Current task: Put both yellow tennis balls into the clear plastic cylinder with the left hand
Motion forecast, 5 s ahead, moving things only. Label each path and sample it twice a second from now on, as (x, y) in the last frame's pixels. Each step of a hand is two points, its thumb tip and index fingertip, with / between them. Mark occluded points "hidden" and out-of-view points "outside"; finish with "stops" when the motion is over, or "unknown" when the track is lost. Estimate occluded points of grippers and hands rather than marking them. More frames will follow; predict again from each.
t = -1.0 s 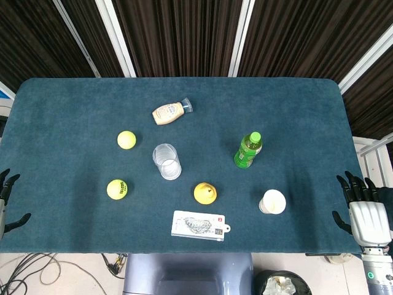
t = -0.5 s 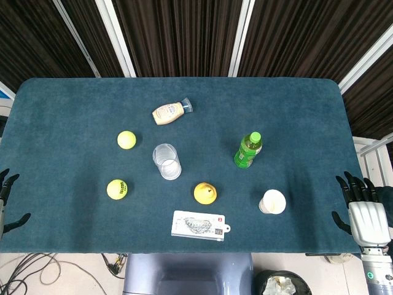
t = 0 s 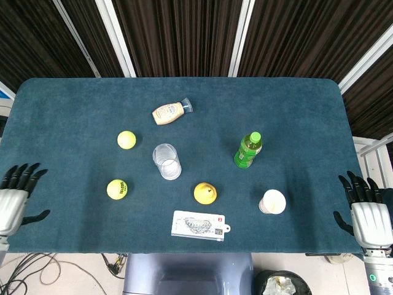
yellow tennis ball: (117, 189) (117, 189) (117, 189) (118, 187) (125, 173) (148, 158) (162, 155) (166, 161) (168, 167) stops
left hand: (50, 211)/(47, 170) (87, 206)/(99, 169) (112, 204)/(128, 170) (115, 199)/(129, 173) (123, 185)/(134, 162) (145, 170)/(158, 146) (157, 167)/(172, 141) (154, 166)/(170, 136) (137, 156)/(149, 122) (111, 149)/(119, 116) (117, 151)/(125, 121)
right hand: (335, 211)/(339, 176) (336, 211)/(341, 175) (340, 210)/(347, 174) (342, 209)/(350, 173) stops

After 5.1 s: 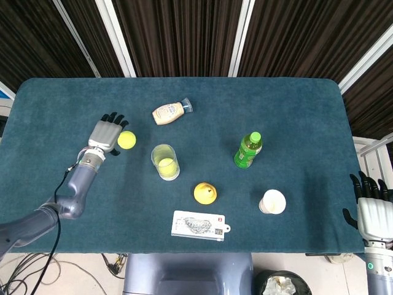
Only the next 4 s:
yellow tennis ball: (127, 140) (127, 140) (128, 138) (137, 129) (150, 141) (160, 152) (165, 157) (165, 161) (165, 161)
left hand: (120, 152)/(128, 122) (129, 154)/(139, 128) (132, 149)/(139, 128) (142, 140)/(148, 121) (155, 151)/(162, 133) (164, 162)/(172, 145) (167, 168)/(178, 143) (149, 170)/(163, 138) (98, 189)/(109, 155)
right hand: (344, 209)/(351, 175) (344, 208)/(351, 174) (344, 208)/(351, 174) (342, 208)/(349, 173) (346, 207)/(355, 172) (350, 206)/(361, 170) (354, 204)/(368, 169) (352, 205)/(365, 170) (343, 209)/(349, 173)

